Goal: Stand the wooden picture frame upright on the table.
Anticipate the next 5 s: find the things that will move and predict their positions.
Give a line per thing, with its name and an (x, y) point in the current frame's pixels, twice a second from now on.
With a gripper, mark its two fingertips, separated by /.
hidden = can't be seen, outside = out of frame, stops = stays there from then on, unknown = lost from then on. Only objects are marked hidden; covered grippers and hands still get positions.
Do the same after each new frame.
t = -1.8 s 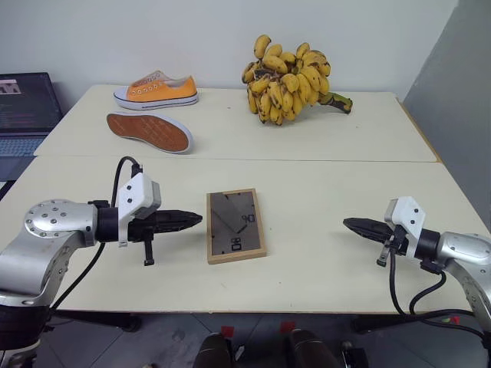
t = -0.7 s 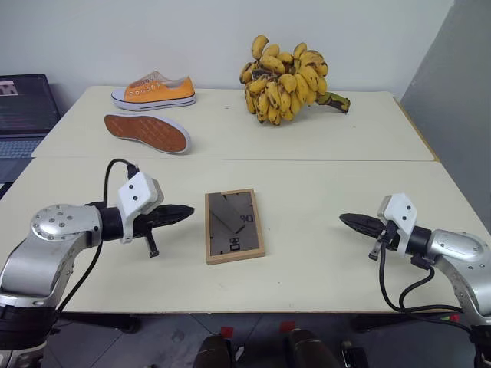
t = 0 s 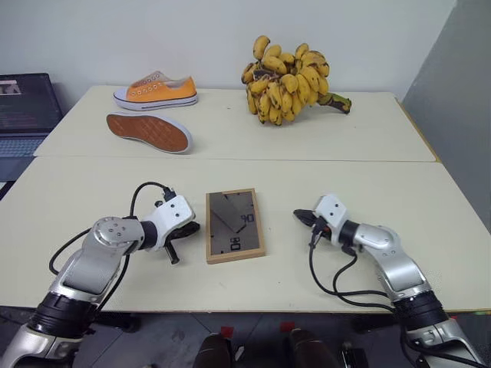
wooden picture frame: (236, 225) (253, 223) (266, 224) (276, 223) (292, 212) (292, 211) (291, 210) (290, 210) (289, 210) (288, 210) (279, 207)
left gripper: (200, 227)/(199, 225) (227, 216)/(226, 214) (241, 215)/(240, 212) (252, 214)/(251, 212) (265, 205)/(265, 202) (247, 200)/(246, 198) (244, 206)/(243, 205) (260, 218)/(258, 219) (269, 221)/(265, 223) (271, 218)/(263, 221) (274, 217)/(266, 220)
right gripper: (293, 213)/(294, 211) (281, 207)/(282, 205) (304, 195)/(305, 194) (305, 204)/(307, 202) (313, 197)/(315, 195) (326, 210)/(328, 207) (334, 218)/(335, 216) (333, 221)/(335, 219) (328, 222)/(330, 220) (318, 224)/(319, 222) (305, 219)/(306, 217)

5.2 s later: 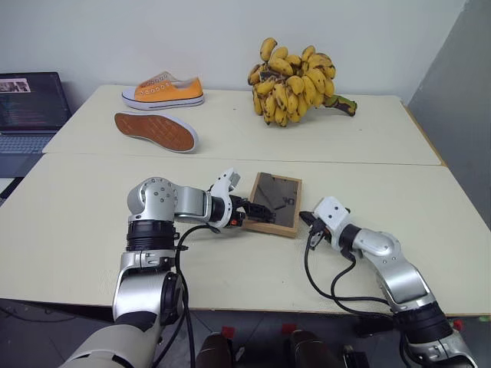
wooden picture frame: (274, 205) (276, 200) (277, 173) (278, 142) (287, 117) (300, 116) (304, 116) (301, 113) (298, 113) (302, 110) (290, 140)
left gripper: (275, 216)/(268, 219) (276, 212)/(271, 215) (274, 186)/(269, 189) (273, 160)/(268, 162) (279, 141)/(274, 143) (290, 143)/(285, 145) (292, 145)/(287, 145) (290, 142)/(285, 143) (285, 138)/(280, 140) (291, 136)/(285, 136) (279, 158)/(274, 158)
right gripper: (298, 215)/(300, 212) (299, 215)/(301, 213) (316, 194)/(318, 192) (338, 168)/(339, 165) (334, 126)/(341, 119) (303, 107)/(317, 95) (297, 105)/(314, 93) (288, 109)/(313, 95) (294, 118)/(321, 104) (303, 138)/(335, 116) (359, 165)/(380, 132)

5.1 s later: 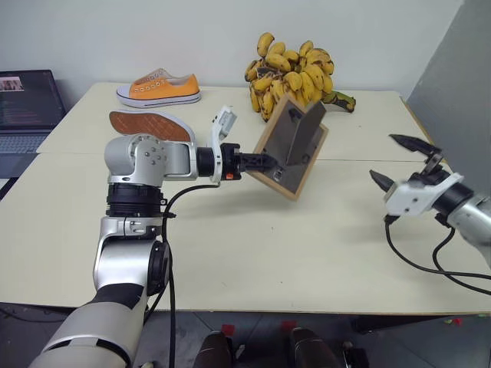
wooden picture frame: (288, 146) (288, 157) (290, 157) (294, 156) (296, 149) (295, 149) (292, 155) (257, 156) (245, 185) (252, 179) (250, 180)
left gripper: (277, 163)/(272, 162) (276, 171)/(271, 169) (278, 170)/(273, 168) (281, 169)/(276, 168) (282, 164)/(277, 163) (283, 162)/(275, 159) (262, 151)/(252, 149) (198, 202)/(186, 186) (183, 202)/(167, 186) (193, 190)/(176, 173) (219, 187)/(205, 169)
right gripper: (370, 171)/(389, 135) (332, 175)/(348, 150) (322, 169)/(334, 141) (315, 161)/(323, 132) (316, 149)/(318, 136) (316, 149)/(317, 136) (314, 152)/(314, 139) (261, 173)/(272, 165) (245, 210)/(259, 199) (247, 213)/(259, 199) (290, 238)/(299, 218)

